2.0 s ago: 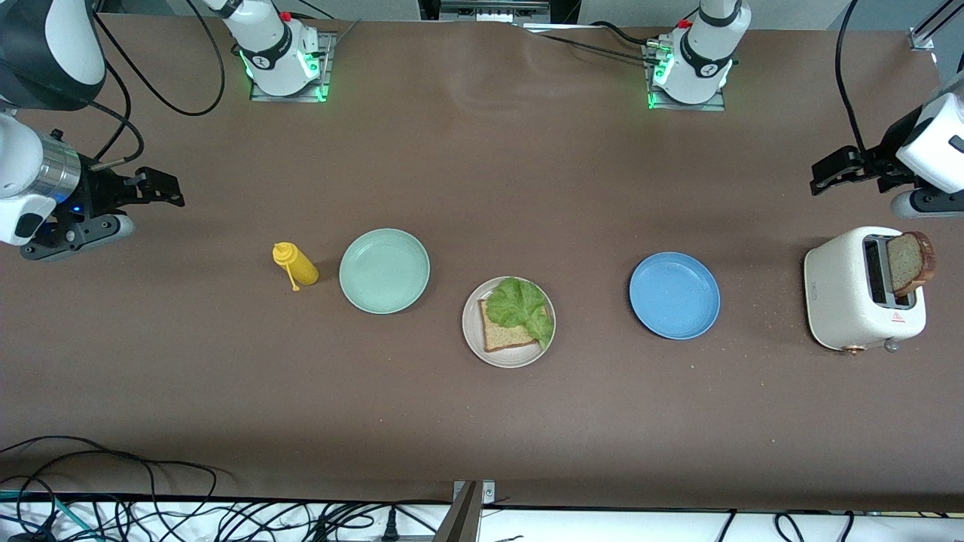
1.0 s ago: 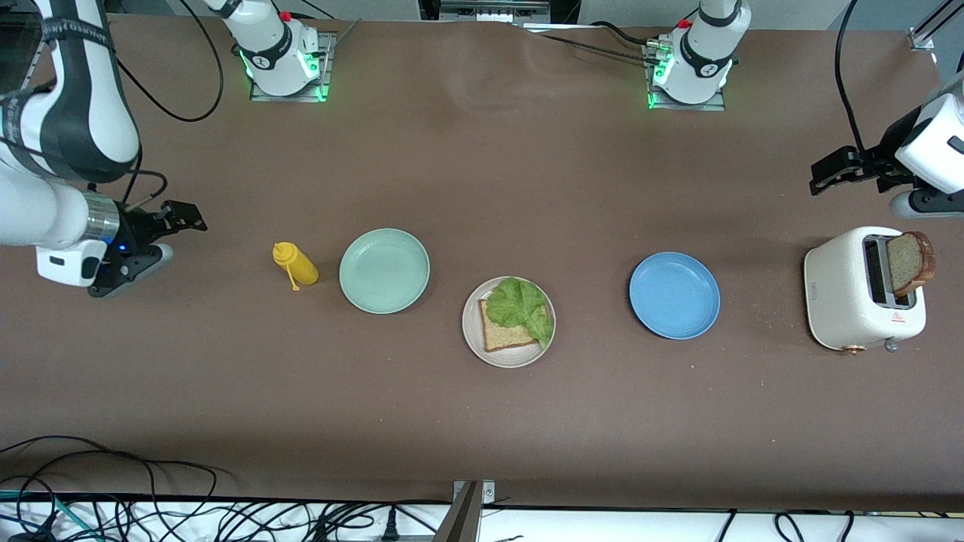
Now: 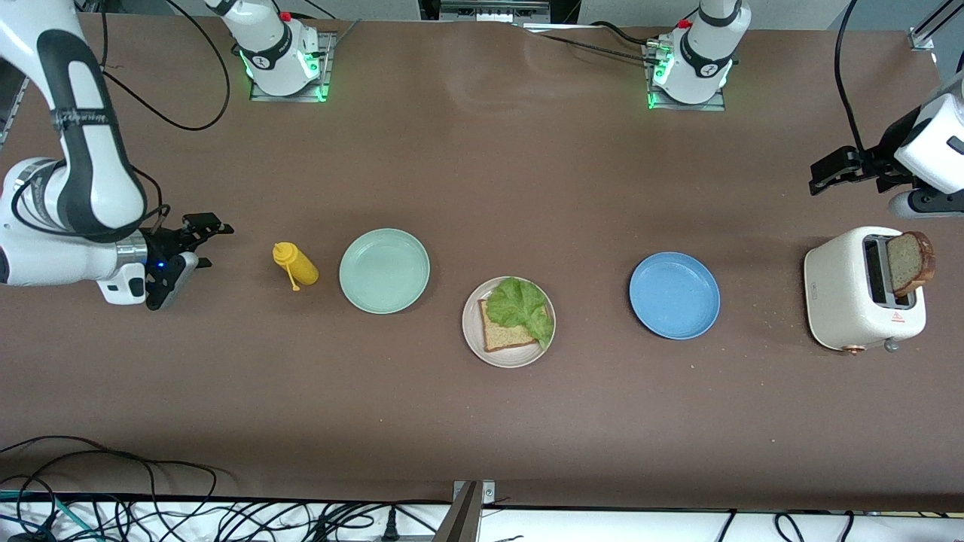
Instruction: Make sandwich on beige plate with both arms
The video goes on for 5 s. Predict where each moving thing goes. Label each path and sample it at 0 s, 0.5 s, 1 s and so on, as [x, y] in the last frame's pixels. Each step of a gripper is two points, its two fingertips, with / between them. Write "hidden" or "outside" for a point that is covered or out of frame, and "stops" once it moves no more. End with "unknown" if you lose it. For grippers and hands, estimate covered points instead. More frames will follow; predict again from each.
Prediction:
yellow mustard bottle: [295, 265] [295, 265] [295, 265] [300, 261] [302, 264] [300, 267] [295, 272] [320, 290] [346, 298] [387, 289] [402, 275]
robot's right gripper: [209, 261]/[229, 230] [242, 274]/[248, 236] [273, 279]/[270, 239] [298, 272]/[290, 232] [304, 276]/[296, 238] [317, 273]/[312, 253] [314, 268]/[313, 261] [331, 288]/[330, 286] [360, 290]/[360, 290] [389, 293]/[389, 293] [418, 290]/[418, 290]

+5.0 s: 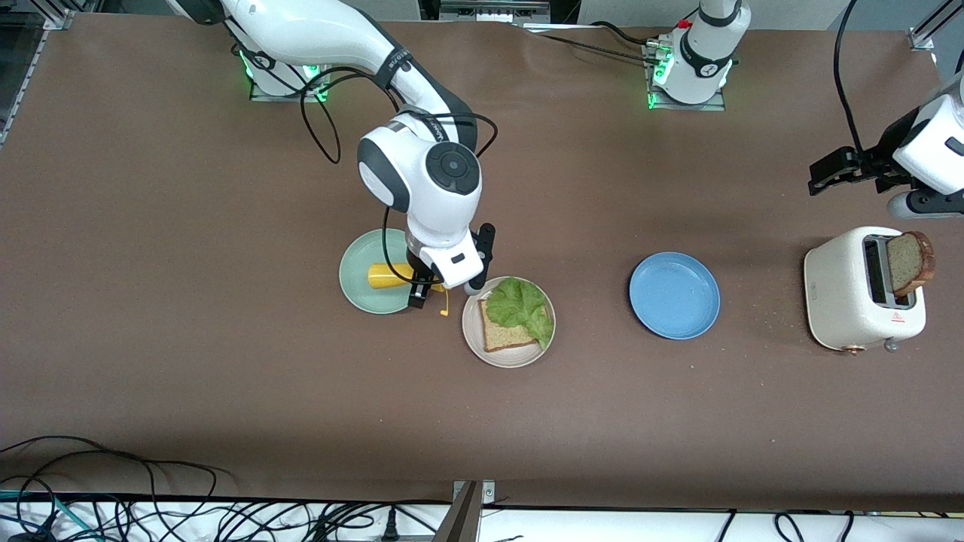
yellow mustard bottle: [402, 275] [397, 275] [390, 272] [369, 257] [318, 260] [274, 265] [259, 269] [287, 261] [305, 257] stops
robot's left gripper: [813, 188]/[875, 186] [813, 188]/[875, 186] [813, 188]/[875, 186] [813, 188]/[875, 186] [813, 188]/[875, 186] [814, 188]/[875, 186] [812, 190]/[873, 188] [811, 190]/[872, 188] [810, 191]/[871, 189] [811, 199]/[870, 195] [864, 221]/[914, 206]
robot's right gripper: [419, 288]/[419, 288] [419, 291]/[419, 291] [399, 286]/[399, 286] [386, 272]/[386, 272] [321, 256]/[321, 256] [276, 261]/[276, 261] [278, 261]/[278, 261] [312, 249]/[312, 249] [321, 245]/[320, 243] [323, 260]/[310, 233] [291, 280]/[273, 242]

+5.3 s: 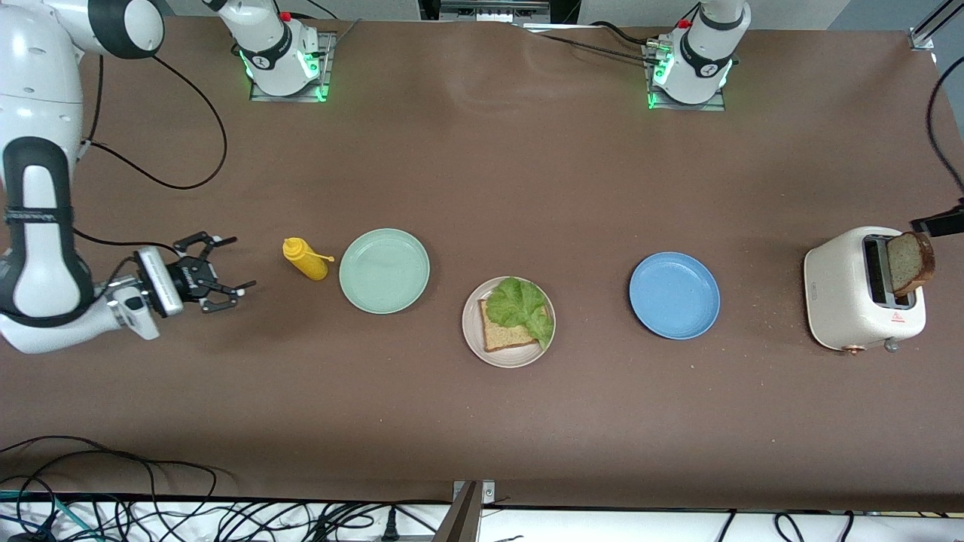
bread slice with dark crust: [908, 263] [908, 263] [908, 263] [908, 263] [910, 264] [900, 268] [821, 272] [718, 277] [656, 279] [630, 285] [627, 302]
robot's left gripper: [910, 225]/[956, 205] [928, 236]/outside [909, 255]/[950, 241] [909, 254]/[921, 250] [911, 253]/[918, 252] [940, 245]/[945, 245] [849, 252]/[852, 253] [744, 264]/[745, 265] [683, 268]/[684, 268] [651, 274]/[652, 275] [659, 288]/[659, 288]
robot's right gripper: [257, 280]/[240, 240] [206, 265]/[189, 221] [171, 247]/[168, 201] [128, 224]/[156, 187] [102, 208]/[154, 198] [80, 189]/[133, 198] [64, 177]/[118, 187] [75, 177]/[128, 188] [81, 180]/[136, 187] [89, 177]/[144, 183] [90, 175]/[145, 181]

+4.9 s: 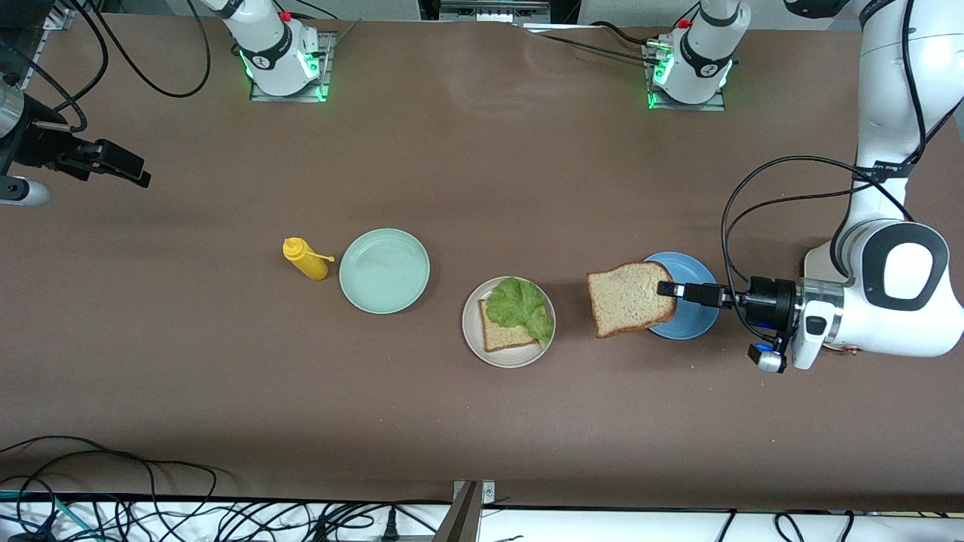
bread slice with dark crust: [631, 298] [616, 310] [569, 315] [547, 314] [526, 313] [517, 314] stops
robot's left gripper: [659, 285]/[659, 285] [647, 297]/[647, 296] [595, 301]/[596, 300] [556, 302]/[558, 302] [538, 298]/[540, 298] [532, 298]/[534, 298] [531, 299]/[533, 299] [536, 304]/[551, 303] [561, 309]/[583, 309] [617, 313]/[649, 314] [703, 296]/[745, 299]
robot's right gripper: [89, 176]/[145, 182] [89, 170]/[144, 177] [88, 169]/[143, 176] [89, 169]/[144, 176] [91, 169]/[145, 176] [99, 168]/[151, 174] [92, 162]/[144, 170] [96, 162]/[147, 169] [98, 162]/[148, 169] [95, 163]/[146, 170] [65, 173]/[122, 183]

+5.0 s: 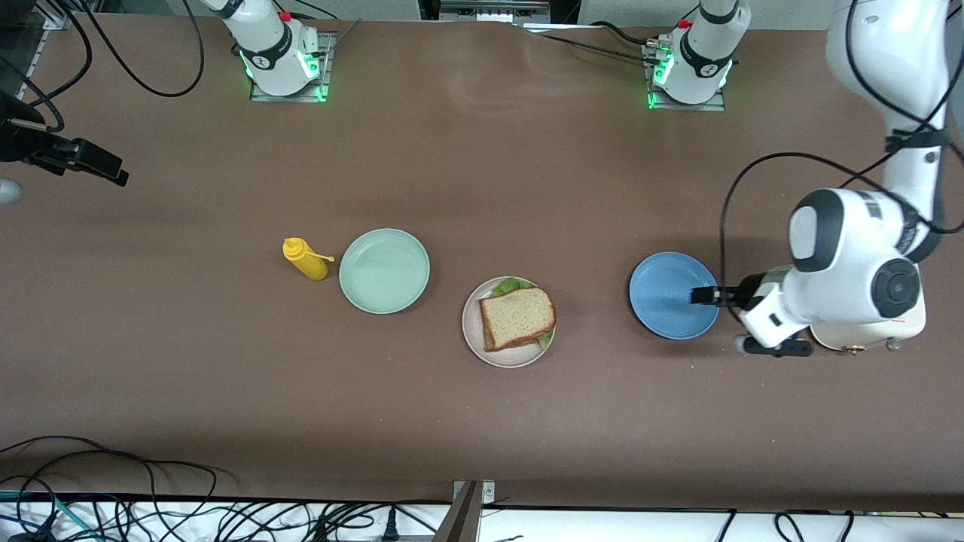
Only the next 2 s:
robot's left gripper: [694, 297]/[735, 300] [745, 295]/[794, 292] [778, 270]/[831, 263] [754, 245]/[804, 240] [783, 201]/[839, 201]

